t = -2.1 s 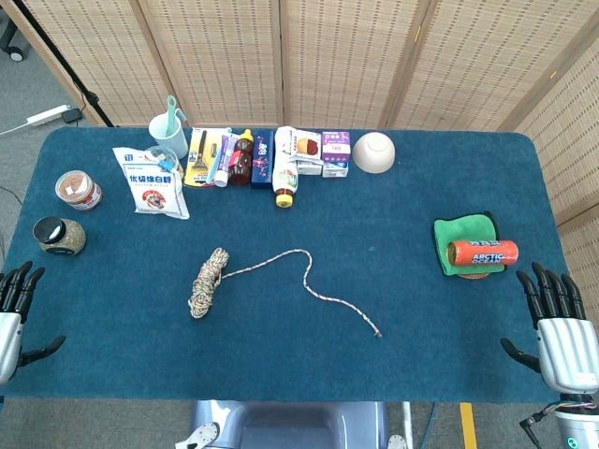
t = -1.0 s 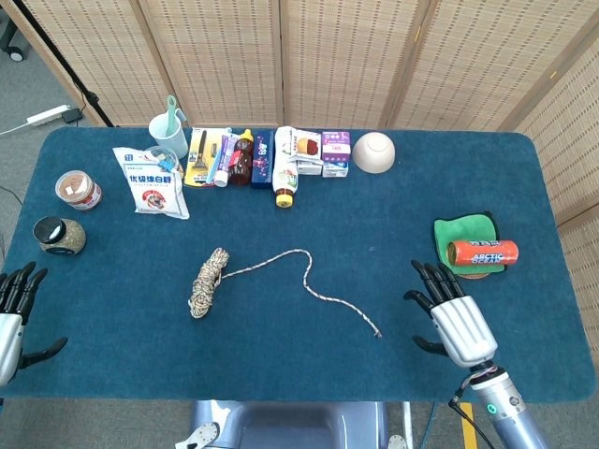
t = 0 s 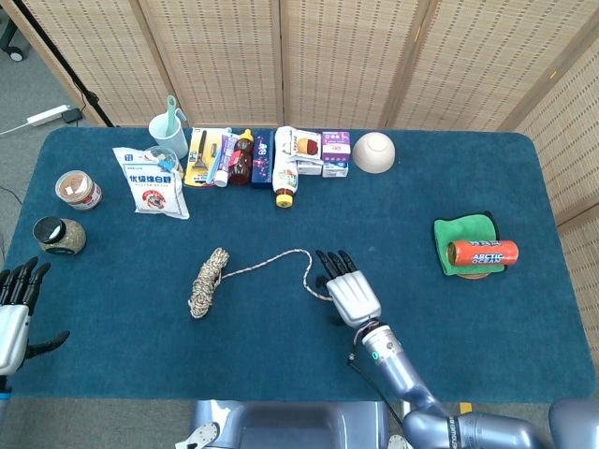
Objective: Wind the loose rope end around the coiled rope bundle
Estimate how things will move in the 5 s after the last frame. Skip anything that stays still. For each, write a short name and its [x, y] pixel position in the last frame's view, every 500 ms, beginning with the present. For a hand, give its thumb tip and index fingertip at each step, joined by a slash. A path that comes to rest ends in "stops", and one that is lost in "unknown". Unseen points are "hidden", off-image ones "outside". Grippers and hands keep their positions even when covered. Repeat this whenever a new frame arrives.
left robot hand: [68, 332]/[49, 264] [68, 330]/[49, 262] [67, 330]/[47, 261] [68, 331]/[48, 262] [68, 331]/[48, 262] [68, 331]/[48, 262] [69, 331]/[49, 262] [75, 326]/[55, 258] [128, 314]/[117, 248] [184, 312]/[183, 248] [214, 311]/[217, 250]
right robot hand: [333, 317]/[318, 285] [332, 311]/[322, 283] [331, 311]/[324, 285] [336, 306]/[331, 290] [337, 304]/[333, 293] [336, 303]/[332, 296] [335, 302]/[331, 295] [337, 298]/[333, 292] [344, 293]/[341, 285] [351, 288]/[348, 281] [357, 285]/[354, 279]

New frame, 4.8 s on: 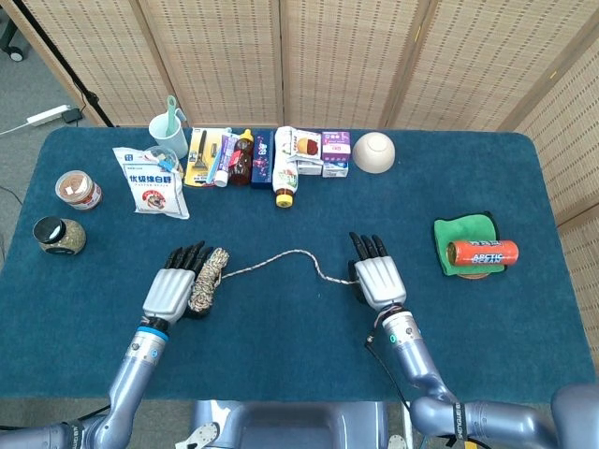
beige speckled rope bundle: [213, 279] [214, 278] [210, 267] [209, 264] [209, 263] [212, 257] [217, 249] [229, 239] [258, 240] [269, 248] [275, 260]
left robot hand: [209, 310]/[212, 248] [222, 314]/[224, 253] [195, 297]/[192, 235] [186, 290]/[181, 231] [186, 290]/[182, 238] [188, 277]/[192, 254] [194, 265]/[197, 242] [202, 253]/[211, 229] [231, 252]/[243, 227] [242, 259]/[256, 234] [252, 269]/[268, 247]
right robot hand: [356, 286]/[353, 280] [359, 283]/[357, 278] [360, 283]/[357, 277] [361, 283]/[358, 277] [362, 282]/[360, 276] [362, 282]/[359, 276] [362, 283]/[360, 277] [355, 288]/[352, 282] [337, 286]/[335, 279] [321, 270]/[318, 263] [303, 240]/[300, 233]

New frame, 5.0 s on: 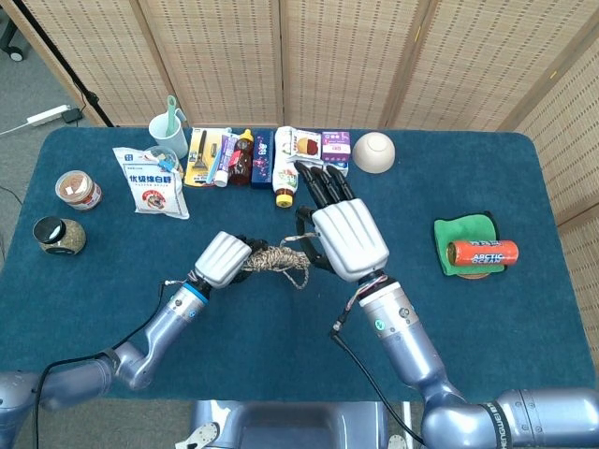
beige speckled rope bundle: [275, 260] [288, 278] [299, 294] [299, 273] [308, 244] [313, 235] [314, 241] [310, 253] [308, 266] [309, 281] [313, 272]
left robot hand: [252, 269]/[268, 247] [262, 289]/[283, 268] [267, 303]/[289, 283] [263, 285]/[284, 261] [275, 260]/[293, 232] [282, 249]/[298, 223] [284, 252]/[301, 227] [282, 263]/[301, 240] [279, 276]/[299, 254] [275, 291]/[299, 270] [277, 287]/[300, 262]
right robot hand: [303, 240]/[300, 233] [299, 185]/[299, 178] [325, 181]/[324, 174] [352, 205]/[352, 197] [346, 247]/[347, 239] [344, 273]/[343, 266] [338, 282]/[336, 275] [323, 271]/[321, 263] [315, 243]/[314, 235] [330, 204]/[329, 196] [345, 214]/[345, 206]

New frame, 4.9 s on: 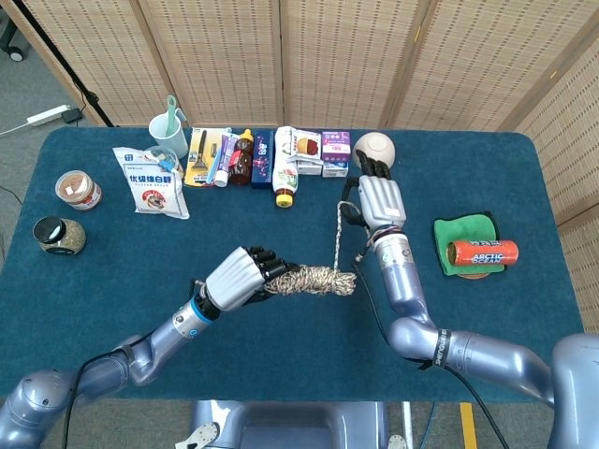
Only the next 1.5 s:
beige speckled rope bundle: [312, 278] [317, 249] [322, 247] [326, 245]
left robot hand: [275, 292]/[299, 268] [284, 267]/[304, 239] [288, 263]/[308, 234] [292, 260]/[312, 231]
right robot hand: [343, 207]/[343, 199] [351, 244]/[350, 235] [350, 268]/[350, 259] [349, 287]/[350, 278]

